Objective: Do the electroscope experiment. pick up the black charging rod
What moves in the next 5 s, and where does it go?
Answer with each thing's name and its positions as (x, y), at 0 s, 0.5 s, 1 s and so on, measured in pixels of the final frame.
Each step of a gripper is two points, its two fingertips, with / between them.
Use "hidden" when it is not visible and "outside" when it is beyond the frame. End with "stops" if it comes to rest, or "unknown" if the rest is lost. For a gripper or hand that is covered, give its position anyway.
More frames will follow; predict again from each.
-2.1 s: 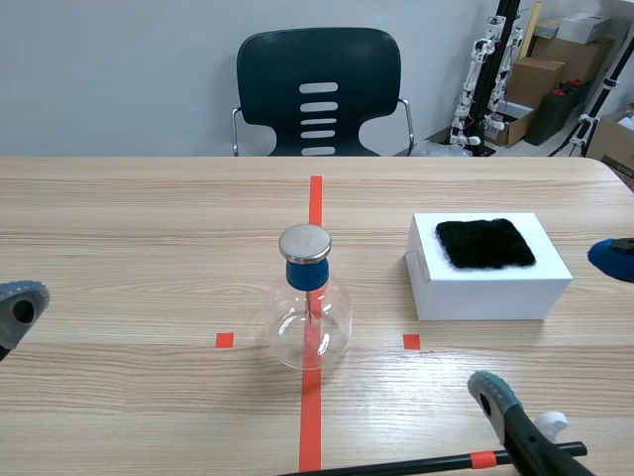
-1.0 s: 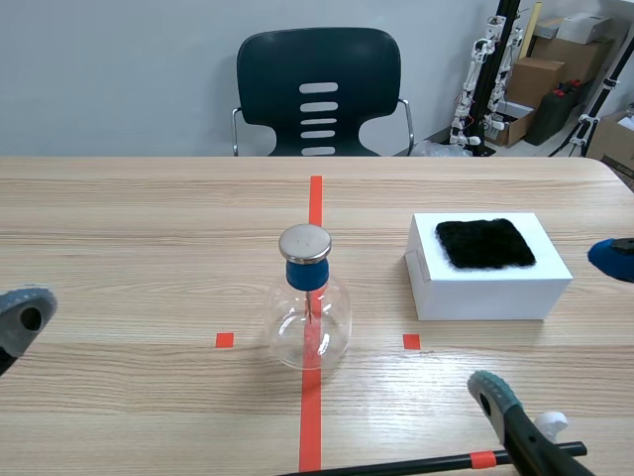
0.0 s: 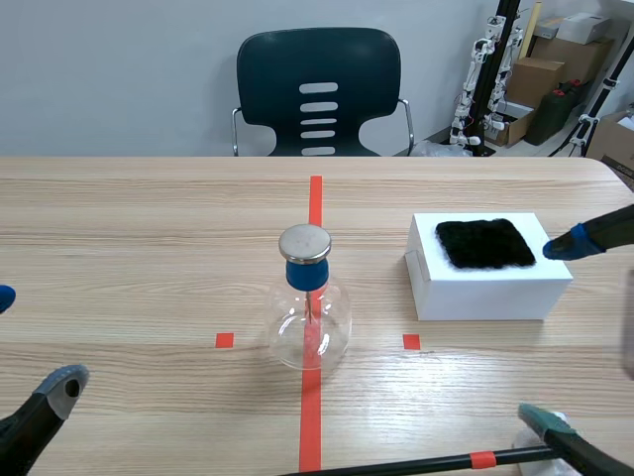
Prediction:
black charging rod with red tape: (422, 466) (422, 466) (422, 466) (422, 466) (422, 466) (422, 466) (422, 466) (422, 466) (423, 468) (439, 443) (481, 399)
robot's left gripper: (7, 314)/(68, 382) (71, 341)/(129, 409) (85, 359)/(136, 432) (98, 365)/(145, 448) (97, 370)/(143, 453) (107, 357)/(154, 435) (108, 365)/(155, 444) stops
robot's right gripper: (531, 397)/(556, 251) (512, 443)/(501, 319) outside/(502, 378) outside/(482, 404) outside/(457, 411) outside/(462, 413) outside/(464, 423) outside/(462, 443) (473, 473)/(470, 459) (470, 451)/(467, 438) (555, 408)/(551, 394)

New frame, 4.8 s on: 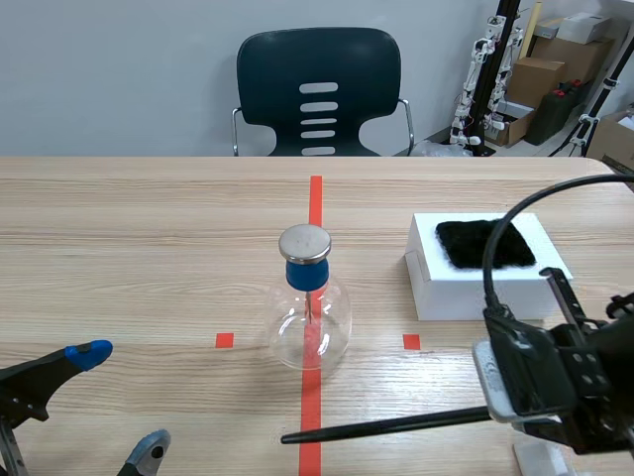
black charging rod with red tape: (454, 417) (521, 371) (531, 297) (503, 314) (522, 319) (536, 324) (534, 326) stops
robot's right gripper: (519, 415)/(514, 401) (578, 371)/(576, 356) (608, 300)/(609, 282) (588, 311)/(590, 292) (631, 331)/outside stops

